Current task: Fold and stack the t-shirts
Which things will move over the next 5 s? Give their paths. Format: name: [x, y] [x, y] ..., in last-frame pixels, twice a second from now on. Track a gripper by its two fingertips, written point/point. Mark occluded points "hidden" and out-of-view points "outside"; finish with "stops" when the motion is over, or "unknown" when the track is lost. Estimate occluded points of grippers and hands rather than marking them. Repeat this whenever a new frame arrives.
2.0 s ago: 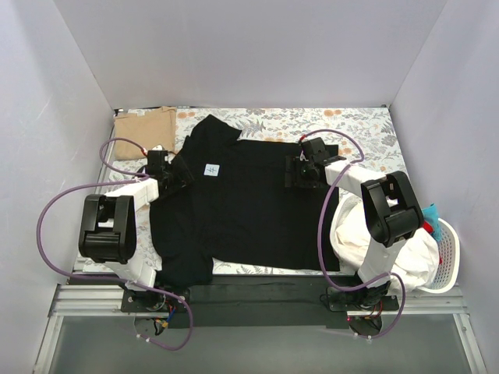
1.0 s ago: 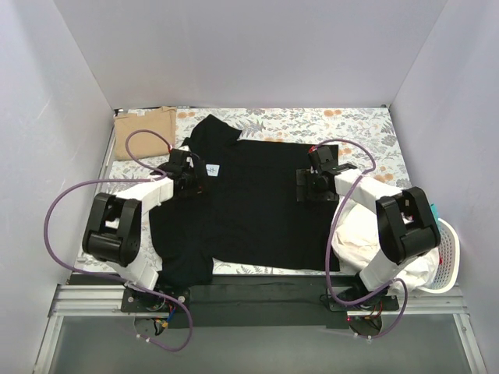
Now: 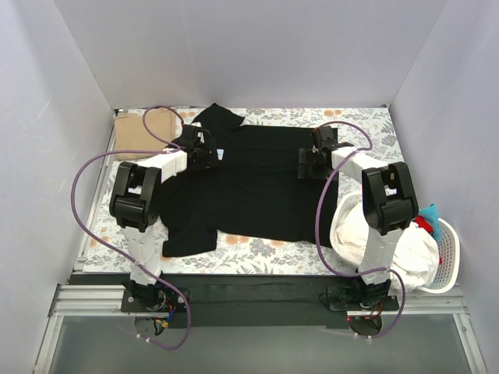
robot's left gripper: [201, 174]/[216, 158] [198, 166]/[214, 149] [182, 201]/[196, 182] [179, 206]/[193, 188] [177, 194]/[192, 176] [177, 191]/[192, 173] [153, 209]/[159, 184] [156, 232]/[156, 216] [155, 229]/[154, 219] [154, 233]/[153, 223] [157, 237]/[156, 228]
robot's right gripper: [301, 178]/[323, 180] [301, 175]/[325, 176] [286, 204]/[310, 202] [282, 211]/[306, 210] [281, 211]/[305, 209] [278, 206]/[301, 204] [278, 196]/[302, 195] [296, 197]/[320, 198] [302, 200]/[326, 203] stops

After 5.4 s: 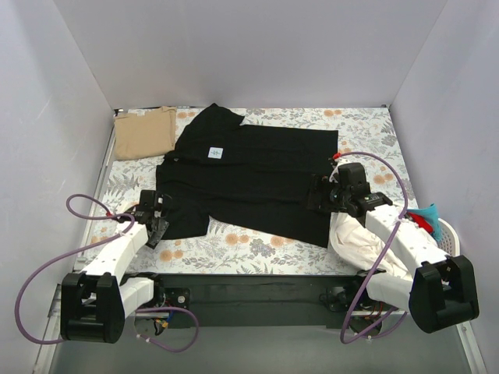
black t-shirt: [244, 175] [244, 175] [244, 175] [244, 176] [243, 178] [242, 179] [242, 179] [242, 179] [242, 181] [244, 185] [245, 188]
robot's left gripper: [157, 237]/[156, 228] [156, 232]/[155, 228] [163, 225]/[163, 225] [157, 206]/[157, 206] [139, 200]/[139, 200] [138, 196]/[138, 196] [140, 196]/[140, 196] [140, 195]/[140, 195] [143, 195]/[143, 195] [150, 181]/[150, 181] [154, 200]/[154, 200]
robot's right gripper: [303, 201]/[326, 204] [305, 200]/[328, 203] [307, 202]/[330, 204] [294, 224]/[317, 222] [290, 237]/[314, 236] [294, 254]/[318, 253] [298, 251]/[317, 252] [300, 249]/[317, 251] [310, 250]/[311, 250] [314, 258]/[314, 258] [319, 265]/[319, 265]

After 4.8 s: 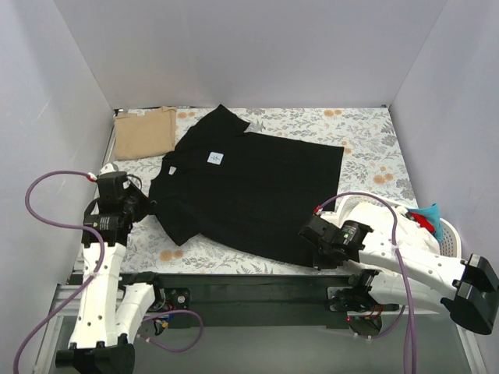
black t-shirt: [245, 188] [245, 188] [245, 187] [246, 181] [249, 177] stops
robot's left gripper: [154, 199]/[154, 199] [157, 205]/[157, 205] [167, 190]/[167, 190] [171, 170]/[171, 170] [174, 155]/[174, 155] [178, 155]/[178, 155] [178, 149]/[178, 149] [180, 145]/[181, 139] [171, 150]/[175, 130] [148, 187]/[150, 169] [153, 198]/[156, 184]
robot's right gripper: [319, 265]/[319, 265] [320, 263]/[320, 263] [322, 248]/[322, 248] [324, 232]/[324, 232] [330, 226]/[330, 226] [330, 222]/[330, 222] [331, 217]/[331, 217] [327, 212]/[335, 213] [321, 193]/[339, 195] [289, 209]/[306, 207] [288, 221]/[305, 219]

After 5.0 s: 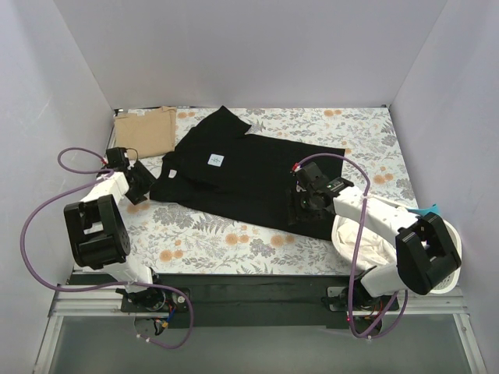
black t-shirt: [249, 175] [249, 175] [249, 175] [249, 175] [249, 175] [249, 175] [249, 175] [242, 182] [237, 194] [240, 199] [240, 199]
robot's left gripper: [153, 197]/[156, 183] [156, 201]/[158, 192] [157, 192]/[157, 192] [155, 186]/[155, 186] [142, 192]/[144, 180] [149, 192]/[152, 182] [155, 187]/[155, 187] [146, 203]/[146, 203] [120, 217]/[123, 198] [149, 199]/[156, 179] [180, 210]/[188, 190]
robot's right gripper: [289, 221]/[305, 219] [288, 224]/[304, 222] [289, 224]/[305, 222] [289, 224]/[306, 222] [289, 224]/[306, 222] [289, 224]/[306, 222] [289, 224]/[306, 223] [288, 228]/[304, 225] [285, 245]/[301, 242] [291, 248]/[309, 246] [286, 239]/[304, 237]

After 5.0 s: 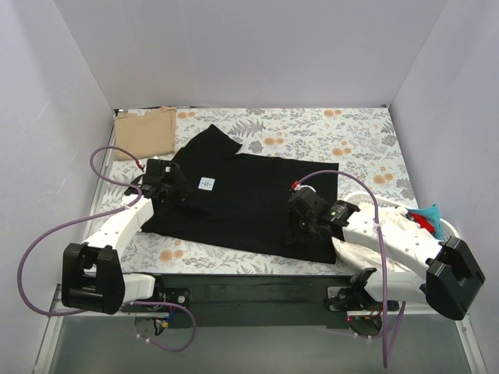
black t-shirt: [240, 199] [240, 199] [249, 196] [253, 195] [253, 195] [253, 195] [253, 195] [250, 196] [245, 197] stops
robot's left gripper: [179, 208]/[187, 188] [191, 217]/[199, 198] [223, 193]/[233, 176] [218, 195]/[231, 178] [216, 190]/[229, 172] [229, 188]/[242, 172] [201, 206]/[212, 186] [177, 213]/[183, 192] [165, 224]/[169, 201] [162, 197]/[166, 173] [176, 225]/[179, 201]
robot's right gripper: [286, 239]/[304, 237] [286, 239]/[304, 237] [287, 238]/[305, 236] [287, 240]/[306, 238] [287, 240]/[306, 238] [288, 240]/[307, 238] [289, 240]/[307, 239] [289, 240]/[307, 238] [289, 240]/[308, 238] [261, 211]/[279, 207] [223, 203]/[239, 198]

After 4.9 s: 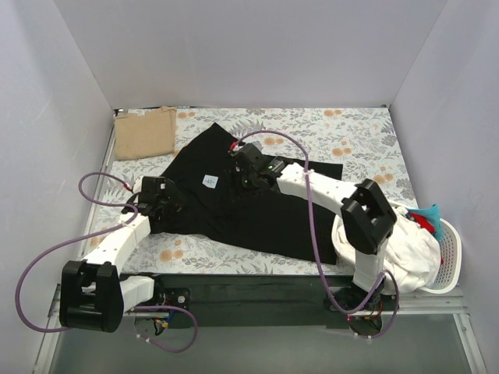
black t-shirt: [245, 197] [245, 197] [245, 197] [245, 197] [245, 197] [245, 197] [245, 197] [245, 197] [241, 200] [234, 207] [234, 210]
robot's left gripper: [175, 221]/[178, 196] [173, 224]/[177, 200] [171, 225]/[175, 201] [168, 227]/[171, 203] [163, 230]/[165, 205] [159, 219]/[162, 194] [181, 192]/[189, 169] [198, 212]/[207, 190] [187, 216]/[192, 193] [179, 229]/[183, 205] [174, 208]/[180, 184]
robot's right gripper: [229, 201]/[245, 197] [212, 200]/[227, 197] [209, 200]/[222, 197] [217, 198]/[217, 198] [223, 199]/[223, 199] [218, 197]/[229, 195] [240, 198]/[258, 194] [271, 227]/[290, 223] [275, 239]/[293, 237] [269, 252]/[287, 249] [273, 247]/[293, 244]

